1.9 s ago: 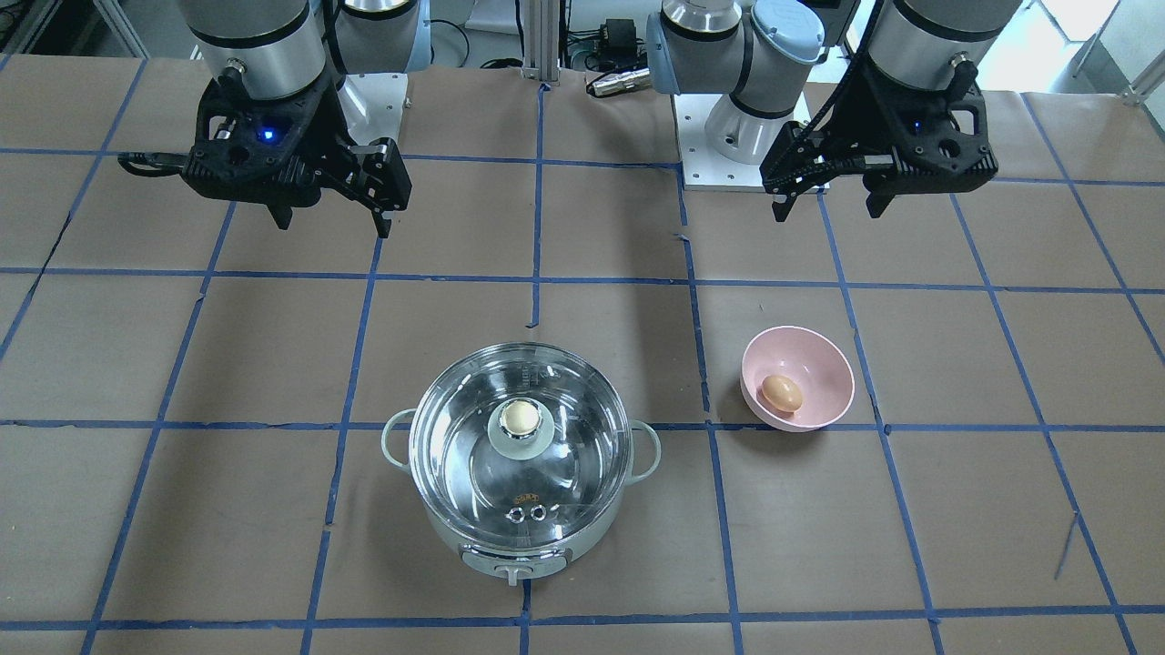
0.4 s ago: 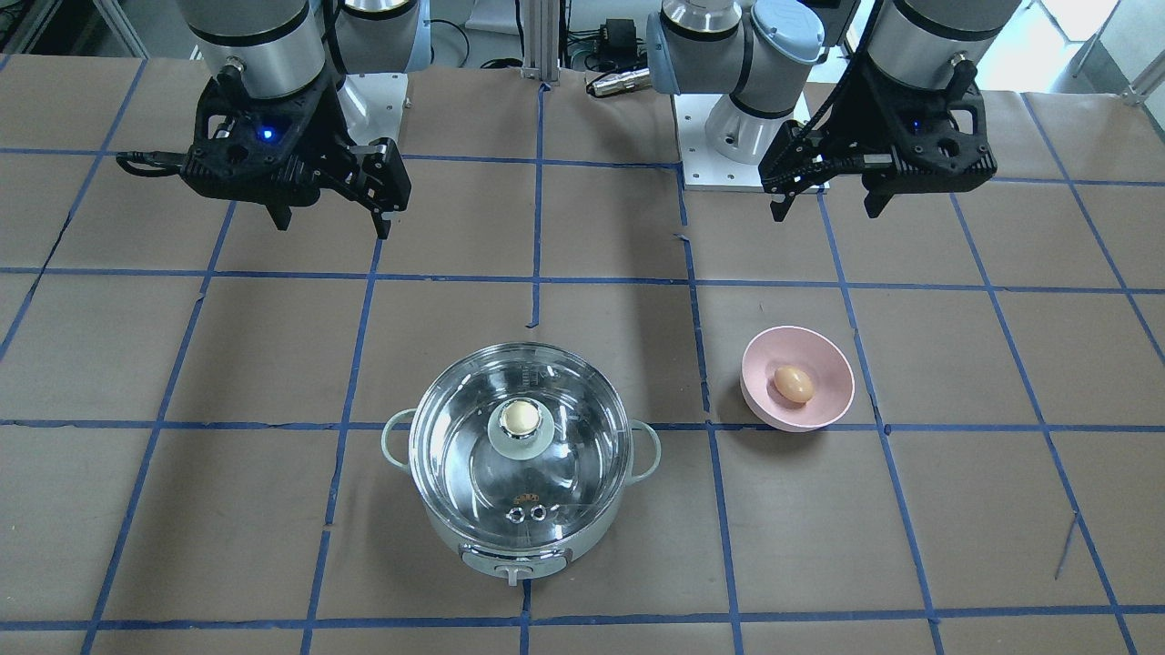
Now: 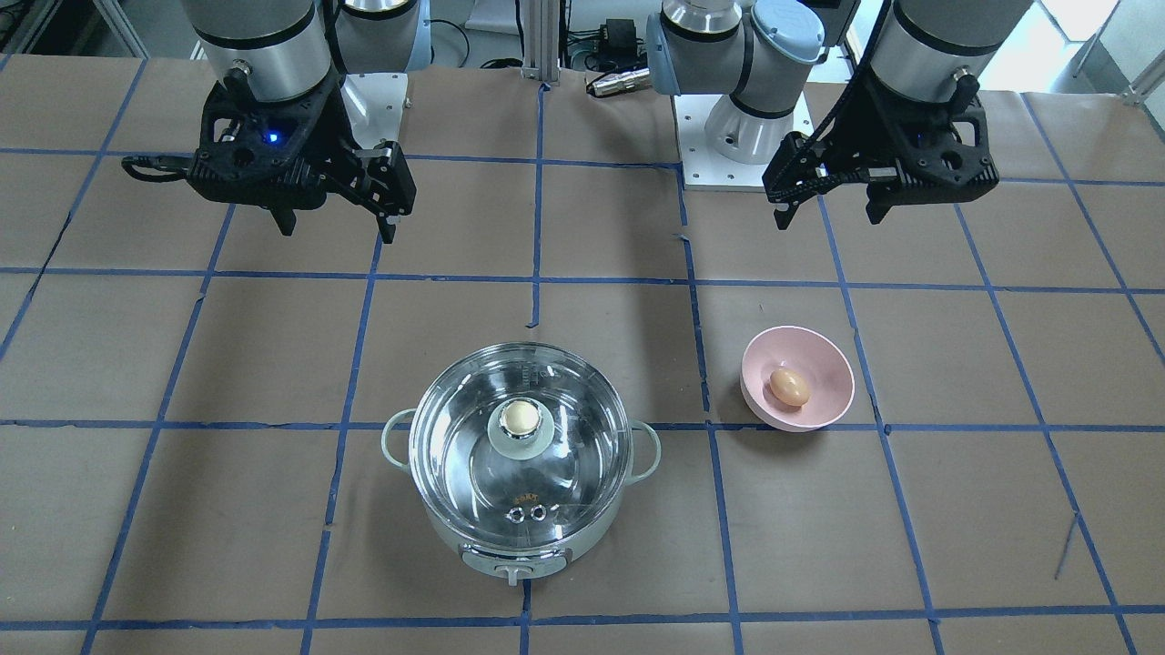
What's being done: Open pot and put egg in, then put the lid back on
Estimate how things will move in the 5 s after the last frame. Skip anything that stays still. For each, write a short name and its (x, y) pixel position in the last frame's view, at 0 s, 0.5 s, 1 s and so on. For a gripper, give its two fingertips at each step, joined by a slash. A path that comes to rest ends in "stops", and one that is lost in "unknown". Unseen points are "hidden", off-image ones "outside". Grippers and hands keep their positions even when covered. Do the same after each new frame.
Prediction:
glass pot lid: (521, 437) (521, 437) (521, 437) (521, 437) (521, 437) (521, 437) (521, 437) (503, 403) (444, 342) (351, 272) (324, 253)
robot's left gripper: (866, 219)/(782, 225) (860, 286)/(786, 305) (841, 326)/(787, 361) (832, 346)/(793, 388) (820, 348)/(789, 394) (814, 350)/(784, 397) (815, 352)/(781, 395) (818, 363)/(775, 398) (815, 375)/(769, 403) stops
robot's right gripper: (389, 242)/(297, 233) (397, 257)/(305, 250) (462, 333)/(370, 330) (545, 416)/(458, 408) (565, 443)/(481, 434) (563, 441)/(485, 435) (553, 437)/(495, 433) (539, 414)/(494, 412) (444, 303)/(392, 298) (348, 242)/(298, 238) (341, 234)/(292, 232)

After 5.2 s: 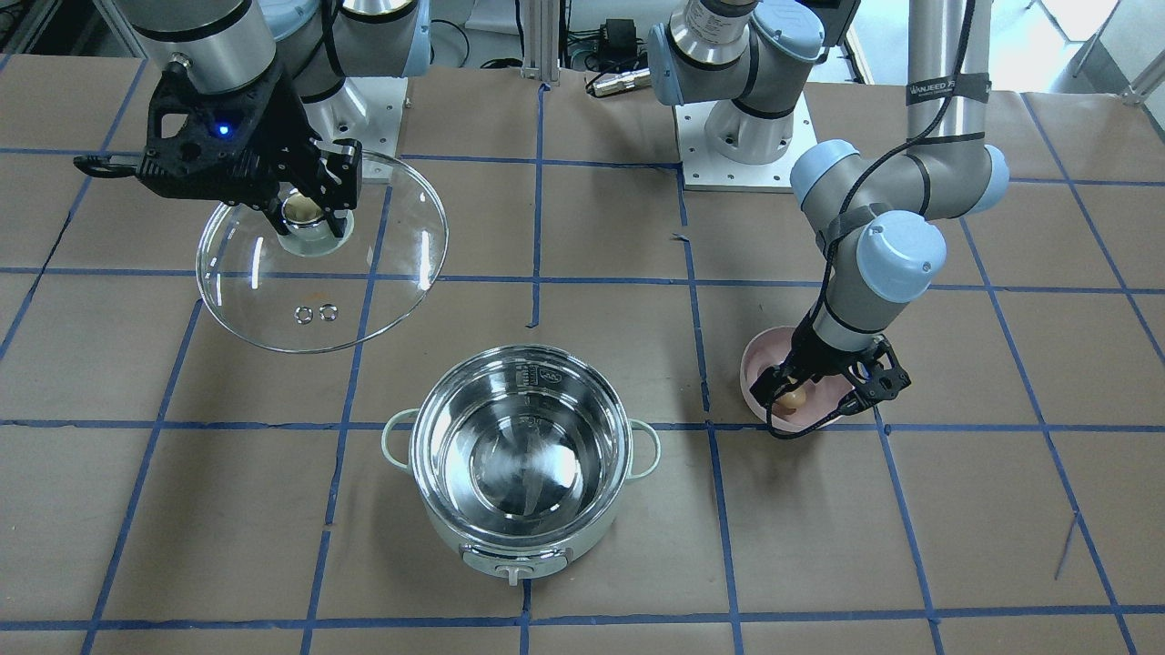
brown egg: (788, 397) (790, 396) (791, 397) (790, 400) (789, 396) (787, 392) (747, 389) (680, 395) (641, 418) (601, 440) (580, 455)
robot's left gripper: (809, 378)/(762, 403) (806, 381)/(763, 404) (798, 386)/(767, 403) (794, 389)/(771, 402) (800, 389)/(775, 402) (809, 381)/(783, 395) (763, 379)/(734, 395) (667, 381)/(634, 397) (604, 412)/(570, 426) (589, 439)/(555, 452) (592, 441)/(559, 455)

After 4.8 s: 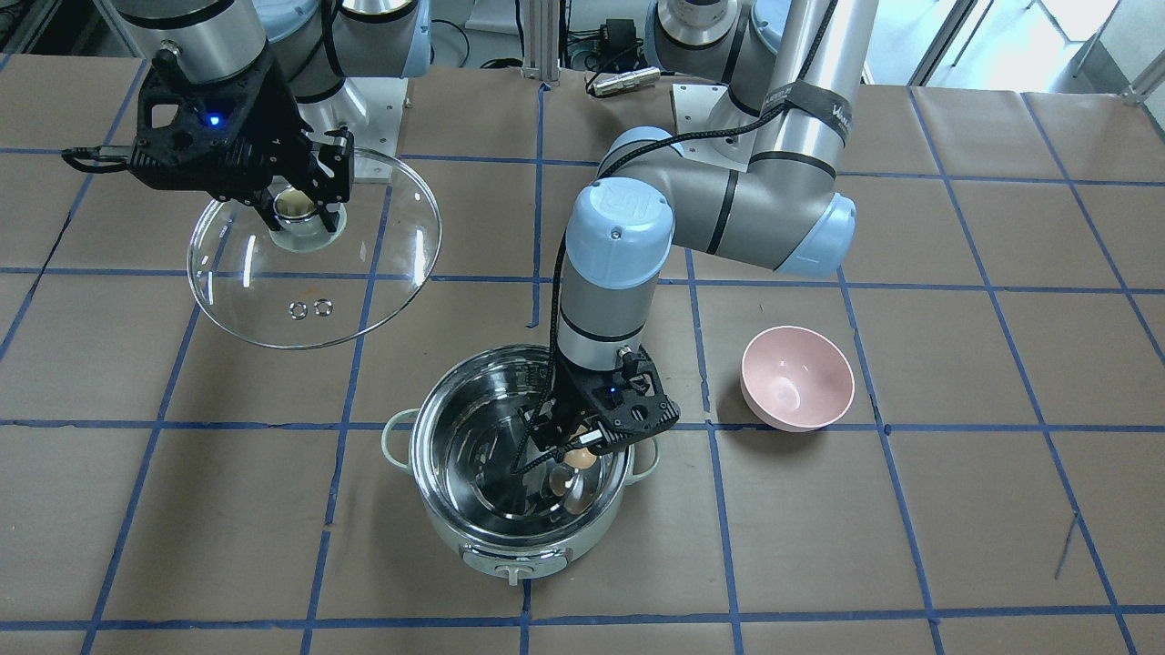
glass pot lid: (315, 249) (314, 249) (312, 249) (310, 251) (303, 265) (386, 344) (463, 407) (487, 418) (511, 429) (521, 433) (521, 433)
robot's left gripper: (593, 441)/(559, 455) (588, 438)/(555, 451) (594, 440)/(560, 454) (615, 426)/(546, 449) (697, 393)/(622, 417) (817, 262)/(736, 277) (861, 174)/(774, 180) (861, 178)/(773, 182) (864, 187)/(776, 190) stops
robot's right gripper: (334, 230)/(284, 229) (334, 229)/(283, 228) (331, 230)/(281, 229) (331, 230)/(280, 229) (323, 237)/(271, 235) (403, 324)/(352, 322) (517, 422)/(469, 420) (540, 433)/(494, 431) (544, 426)/(500, 424) stops

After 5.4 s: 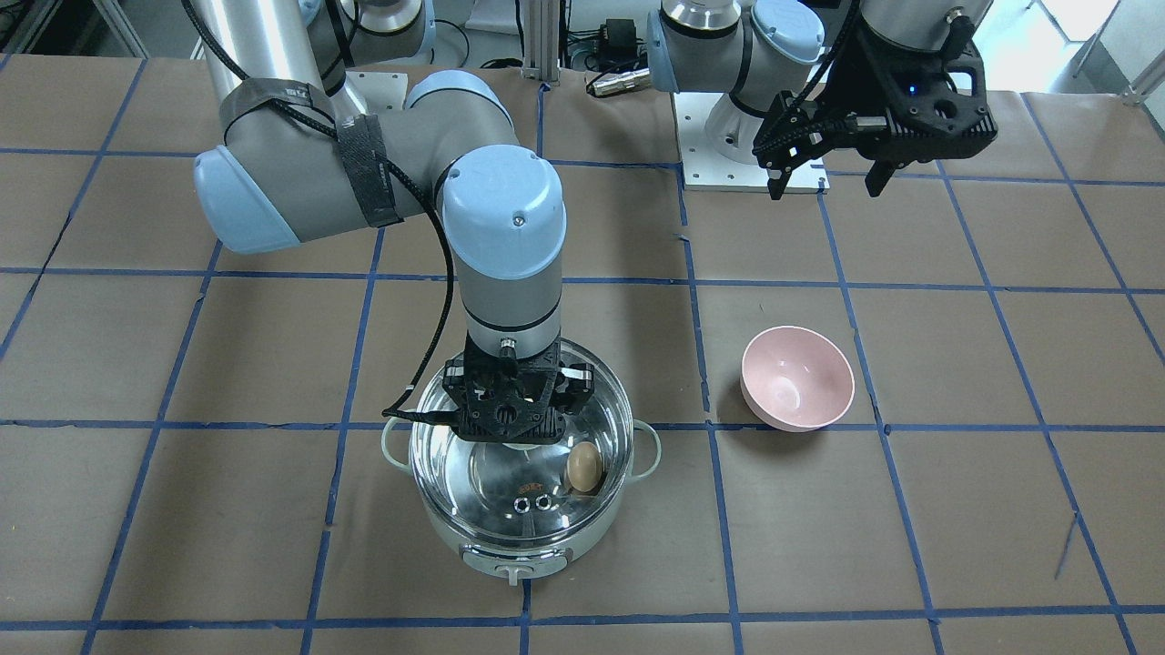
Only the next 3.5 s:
robot's right gripper: (546, 428)/(503, 427) (547, 432)/(503, 430) (547, 434)/(503, 432) (545, 433)/(502, 432) (548, 437)/(498, 436) (557, 407)/(468, 406) (446, 279)/(353, 273) (368, 223)/(274, 214)

